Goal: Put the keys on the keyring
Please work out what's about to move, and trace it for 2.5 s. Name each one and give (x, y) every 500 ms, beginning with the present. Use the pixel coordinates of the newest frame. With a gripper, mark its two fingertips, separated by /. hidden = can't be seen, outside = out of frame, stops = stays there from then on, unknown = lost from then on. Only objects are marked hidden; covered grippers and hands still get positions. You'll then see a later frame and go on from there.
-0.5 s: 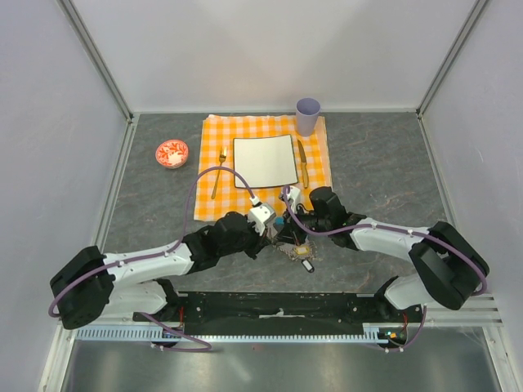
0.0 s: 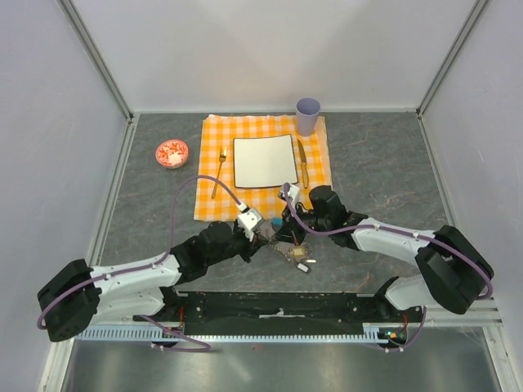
robot's left gripper: (268, 240)/(268, 240) (272, 234)/(272, 234) (274, 235)/(274, 235) (275, 239)/(275, 239) (258, 239)/(264, 245) (213, 200)/(237, 199)
robot's right gripper: (274, 236)/(274, 236) (276, 234)/(276, 234) (275, 234)/(276, 233) (280, 236)/(287, 229) (302, 218)/(319, 209) (336, 191)/(365, 190)

